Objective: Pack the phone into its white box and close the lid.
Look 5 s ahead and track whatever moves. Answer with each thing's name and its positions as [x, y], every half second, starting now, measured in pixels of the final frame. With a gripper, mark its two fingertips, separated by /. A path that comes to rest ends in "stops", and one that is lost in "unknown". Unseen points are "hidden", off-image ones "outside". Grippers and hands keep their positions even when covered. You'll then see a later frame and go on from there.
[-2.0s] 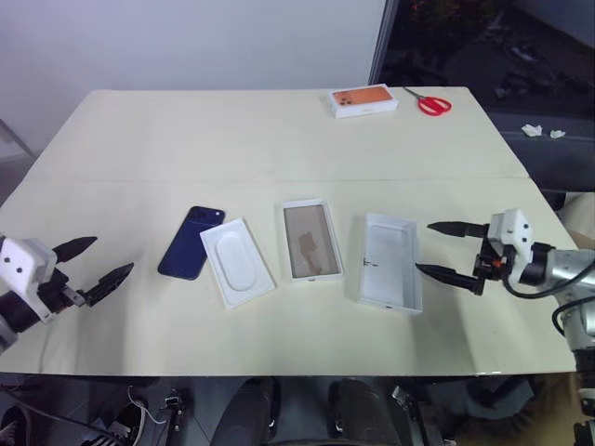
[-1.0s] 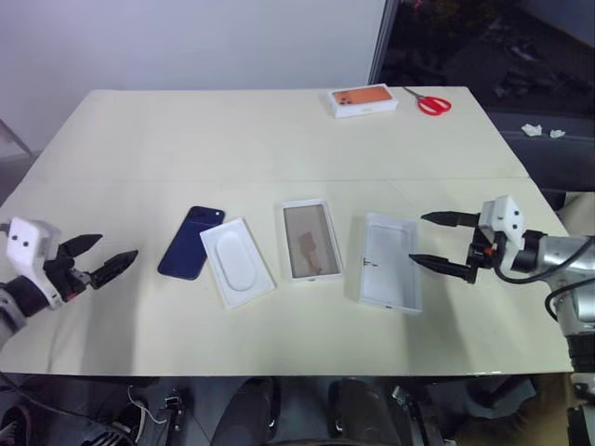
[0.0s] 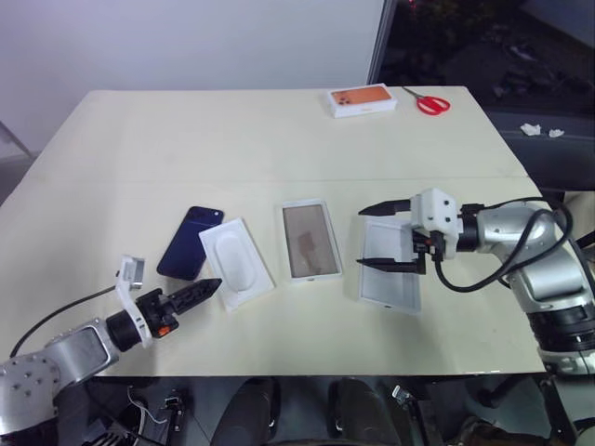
white insert tray: [237, 262] [239, 262] [242, 259] [244, 256] [227, 253] [219, 248] [223, 235] [229, 216] [250, 228] [269, 243] [276, 245]
white box base: [311, 241] [311, 241] [311, 241] [311, 241] [311, 241] [311, 241] [298, 243] [280, 248] stops
left gripper: [215, 282]/[222, 280] [226, 265]/[239, 258] [230, 266]/[239, 262] [232, 270]/[236, 269] [211, 268]/[214, 265] [200, 262]/[204, 260] [204, 251]/[207, 248] [210, 232]/[214, 230] [230, 242]/[234, 240] [250, 250]/[253, 248] [253, 243]/[258, 242]
right gripper: [358, 213]/[355, 260] [357, 206]/[353, 254] [357, 204]/[353, 252] [357, 202]/[352, 250] [343, 217]/[338, 265] [312, 248]/[310, 283] [296, 270]/[297, 286] [278, 273]/[278, 289] [311, 241]/[311, 276] [337, 216]/[330, 248] [331, 217]/[325, 246]

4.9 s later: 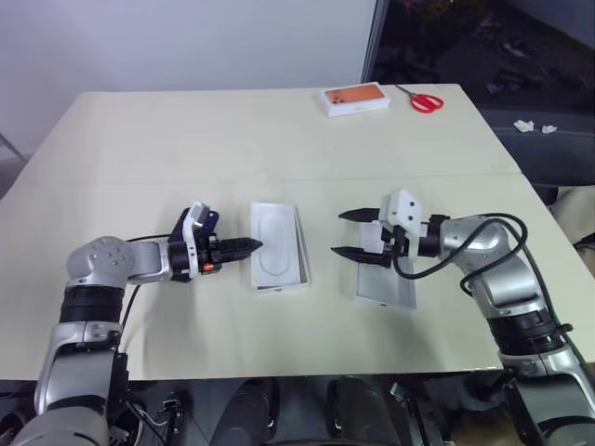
white insert tray: [276, 244] [278, 246] [277, 247] [276, 247] [278, 247] [296, 244] [311, 240] [309, 241] stops
white box base: [281, 248] [281, 248] [277, 249] [277, 249] [279, 249] [296, 246] [311, 242] [309, 243] stops
left gripper: [258, 245]/[263, 243] [231, 233]/[238, 235] [204, 219]/[214, 224] [194, 213]/[211, 219] [189, 208]/[209, 216] [189, 208]/[209, 216] [190, 207]/[209, 215] [166, 217]/[182, 224] [150, 239]/[159, 239] [159, 249]/[176, 245] [170, 251]/[185, 246]
right gripper: [337, 216]/[330, 248] [307, 222]/[304, 238] [277, 225]/[278, 228] [272, 232]/[272, 236] [268, 235]/[269, 240] [288, 231]/[289, 236] [304, 229]/[305, 233] [282, 217]/[284, 221] [228, 229]/[230, 233] [221, 246]/[222, 253] [222, 246]/[223, 253]

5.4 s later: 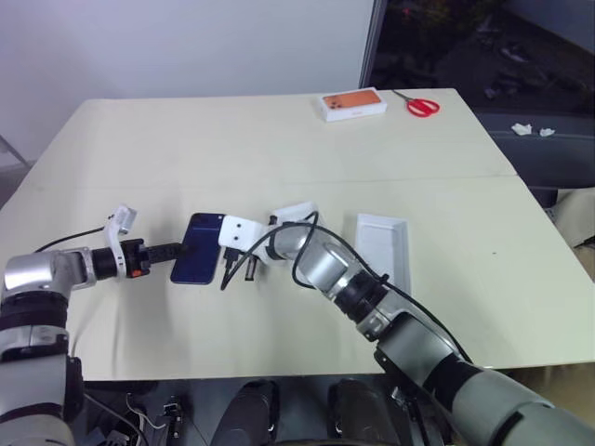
dark blue phone: [199, 248] [206, 248] [208, 248] [207, 249] [201, 247] [195, 237] [197, 230] [198, 230] [202, 226] [213, 217] [238, 218]
white insert tray: [308, 243] [310, 245] [309, 246] [305, 246] [304, 245] [302, 242] [301, 241] [297, 239] [290, 236] [276, 229] [276, 229]
white box base: [308, 245] [310, 247] [309, 248] [305, 248] [304, 247] [302, 244] [301, 243] [297, 241] [290, 237] [276, 231] [276, 231]
left gripper: [179, 253]/[192, 247] [196, 256]/[210, 250] [204, 259]/[215, 253] [206, 260]/[212, 257] [202, 257]/[207, 253] [197, 246]/[200, 242] [198, 238]/[201, 233] [200, 238]/[203, 233] [205, 235]/[207, 230] [215, 227]/[218, 222] [238, 229]/[242, 224]
right gripper: [222, 246]/[223, 253] [225, 248]/[225, 255] [226, 249]/[226, 256] [225, 250]/[225, 256] [229, 240]/[227, 250] [265, 243]/[262, 263] [303, 266]/[308, 296] [296, 265]/[298, 287] [284, 262]/[284, 278] [268, 247]/[264, 272] [296, 224]/[286, 259]

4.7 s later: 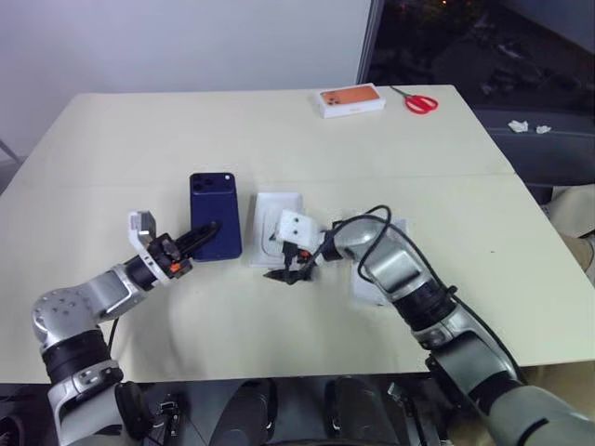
dark blue phone: [216, 216] [252, 219] [268, 221] [277, 224] [282, 226] [278, 230] [276, 230] stops
left gripper: [217, 227]/[220, 222] [252, 230]/[256, 226] [267, 230]/[272, 225] [271, 227]/[282, 216] [268, 225]/[279, 215] [256, 224]/[267, 216] [237, 227]/[245, 222] [223, 229]/[237, 233] [223, 231]/[238, 237] [227, 229]/[242, 234] [229, 227]/[244, 233]
right gripper: [269, 240]/[262, 275] [314, 214]/[302, 248] [324, 213]/[311, 245] [321, 213]/[307, 246] [317, 211]/[304, 245] [313, 210]/[301, 244] [300, 203]/[293, 238] [266, 212]/[264, 226] [267, 230]/[265, 239] [253, 204]/[251, 215] [251, 209]/[250, 216]

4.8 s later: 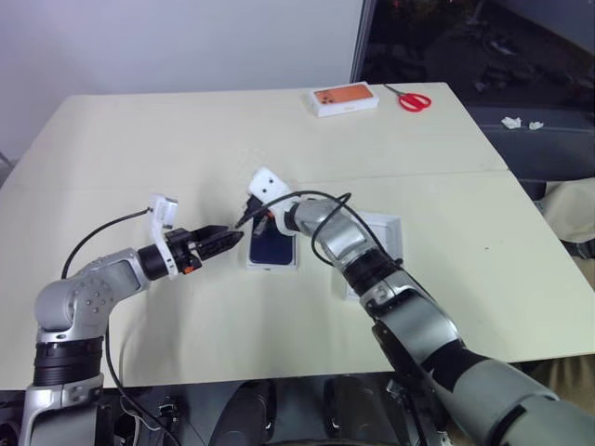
dark blue phone: [273, 230] [273, 230] [273, 230] [273, 230] [285, 233] [315, 241] [349, 252] [342, 251] stops
white insert tray: [272, 230] [272, 230] [272, 230] [272, 230] [284, 233] [314, 241] [350, 252] [343, 251] stops
white box base: [272, 232] [272, 232] [272, 232] [272, 232] [284, 235] [314, 243] [350, 254] [343, 253] stops
white box lid with blue phone picture: [376, 258] [376, 258] [376, 258] [376, 258] [383, 261] [402, 267] [430, 273] [429, 269] stops
left gripper: [230, 227]/[244, 233] [229, 227]/[244, 233] [234, 231]/[244, 236] [239, 235]/[245, 239] [254, 239]/[259, 242] [285, 246]/[290, 249] [320, 257]/[324, 260] [306, 252]/[312, 255] [267, 229]/[281, 242] [241, 215]/[262, 235] [233, 209]/[257, 230]
right gripper: [249, 206]/[248, 214] [254, 213]/[253, 220] [277, 216]/[277, 223] [300, 220]/[302, 225] [314, 231]/[315, 235] [341, 245]/[342, 250] [375, 255]/[376, 259] [372, 262]/[371, 265] [384, 238]/[371, 263] [389, 233]/[378, 266] [386, 241]/[379, 272]

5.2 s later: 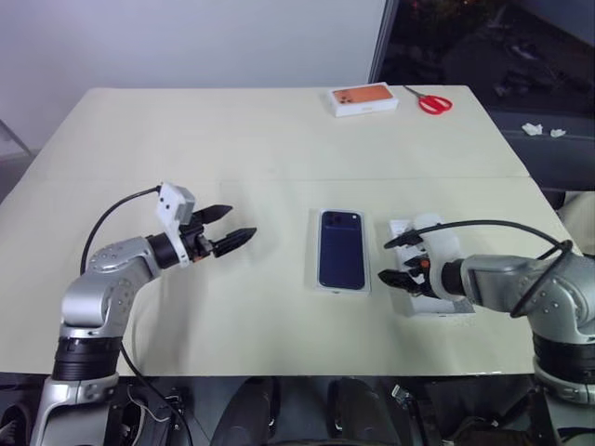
white box lid with blue phone picture: [432, 269] [416, 251] [336, 222] [286, 224] [297, 245] [328, 248] [330, 252] [331, 252] [336, 252] [346, 244] [351, 244]
left gripper: [233, 207]/[258, 229] [233, 205]/[258, 227] [231, 199]/[256, 220] [236, 203]/[258, 219] [272, 231]/[276, 233] [307, 238]/[312, 240] [302, 244]/[307, 246] [284, 257]/[288, 259] [301, 257]/[305, 260] [312, 243]/[317, 246] [315, 240]/[320, 242]
right gripper: [384, 246]/[377, 274] [382, 228]/[390, 261] [317, 206]/[327, 226] [275, 212]/[287, 222] [287, 228]/[299, 237] [336, 205]/[335, 218] [366, 197]/[349, 213] [360, 225]/[359, 229] [363, 233]/[363, 237] [372, 231]/[371, 234] [376, 233]/[375, 237]

